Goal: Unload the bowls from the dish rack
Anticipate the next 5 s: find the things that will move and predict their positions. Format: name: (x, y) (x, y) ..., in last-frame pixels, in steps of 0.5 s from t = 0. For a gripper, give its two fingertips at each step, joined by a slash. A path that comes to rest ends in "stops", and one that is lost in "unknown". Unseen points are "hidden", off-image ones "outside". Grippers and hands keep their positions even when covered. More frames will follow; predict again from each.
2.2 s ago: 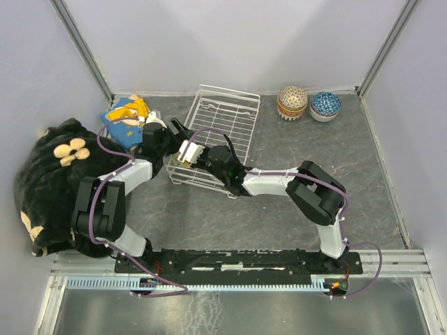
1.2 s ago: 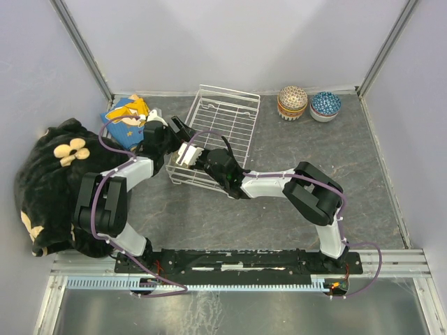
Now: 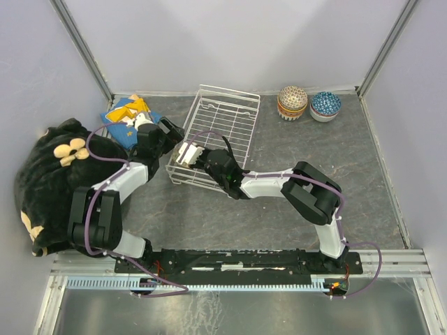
floral bowl: (187, 160) (192, 148) (199, 132) (228, 99) (270, 80) (317, 74) (322, 83) (325, 93) (325, 97) (325, 100) (326, 101)
robot's left gripper: (167, 142)/(182, 130) (156, 141)/(169, 127) (156, 145)/(169, 130) (155, 144)/(169, 130) (162, 138)/(176, 125) (167, 132)/(181, 120) (173, 127)/(187, 116) (176, 126)/(191, 115) stops
robot's right gripper: (197, 145)/(197, 145) (203, 139)/(203, 139) (212, 124)/(212, 124) (238, 95)/(238, 95) (299, 71)/(299, 71) (333, 79)/(333, 79) (335, 92)/(335, 92) (336, 100)/(336, 100) (337, 104)/(337, 104) (337, 107)/(338, 107) (337, 103)/(344, 108)

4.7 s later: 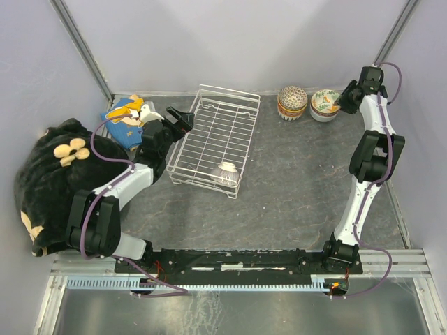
robot's left gripper: (177, 125)/(192, 114) (179, 117)/(194, 106) (196, 128)/(214, 119) (205, 144)/(224, 139) (207, 157)/(226, 153) (207, 159)/(226, 156) (208, 162)/(227, 159) (208, 162)/(228, 160) stops
robot's right gripper: (335, 104)/(341, 108) (342, 95)/(350, 100) (267, 119)/(277, 115) (238, 154)/(247, 142) (230, 177)/(240, 158) (230, 179)/(239, 160) (228, 182)/(236, 163) (225, 179)/(234, 160) (224, 177)/(234, 159) (225, 176)/(235, 158) (230, 169)/(243, 152)

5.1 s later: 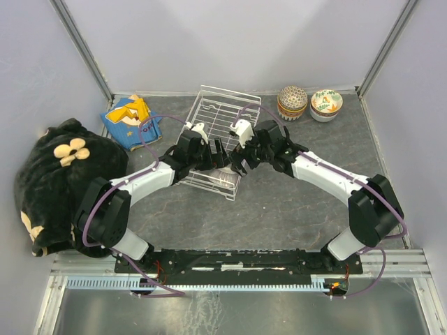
robot's right gripper: (231, 169)/(244, 152) (230, 175)/(240, 157) (229, 183)/(237, 164) (226, 184)/(233, 166) (226, 181)/(235, 163) (227, 180)/(236, 163) (227, 178)/(237, 160) stops

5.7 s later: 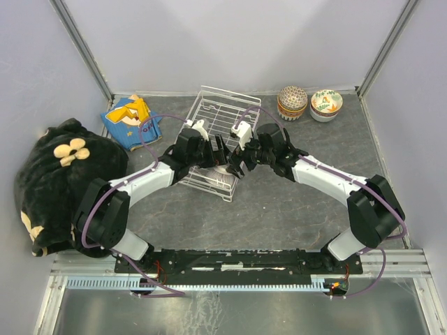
robot's left gripper: (217, 160)/(234, 157) (210, 162)/(227, 158) (210, 164)/(227, 160) (210, 163)/(228, 159) (212, 162)/(229, 158) (213, 161)/(230, 156) (215, 159)/(232, 154) (216, 158)/(233, 154) (215, 159)/(232, 155) (211, 156)/(227, 150) (207, 145)/(225, 141)
robot's right gripper: (227, 170)/(238, 153) (225, 170)/(236, 154) (224, 168)/(237, 152) (225, 167)/(238, 151) (226, 165)/(239, 150) (227, 163)/(241, 148) (228, 161)/(242, 146) (229, 161)/(243, 146) (228, 165)/(240, 149) (225, 168)/(236, 151) (240, 147)/(259, 135)

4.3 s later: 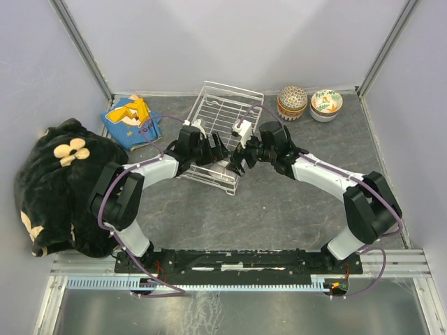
robot's left gripper: (213, 159)/(230, 154) (208, 151)/(225, 145) (216, 146)/(236, 146) (214, 153)/(236, 159) (213, 156)/(234, 162) (217, 157)/(234, 162) (220, 158)/(233, 162) (220, 158)/(233, 162) stops
robot's right gripper: (226, 168)/(236, 150) (230, 162)/(244, 146) (251, 139)/(273, 131) (259, 142)/(282, 135) stops

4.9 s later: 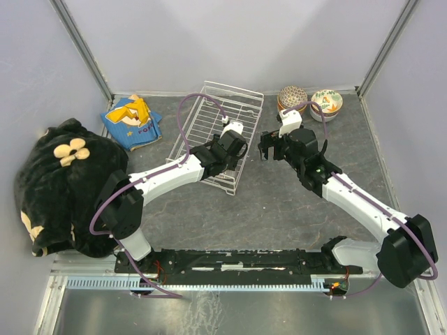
robot's right gripper: (259, 144)/(281, 138) (258, 145)/(281, 138) (258, 145)/(281, 138) (258, 144)/(281, 138) (258, 144)/(281, 138) (259, 144)/(281, 138) (259, 144)/(281, 138) (259, 144)/(281, 138) (258, 144)/(280, 138) (256, 147)/(277, 139) (245, 153)/(264, 146)

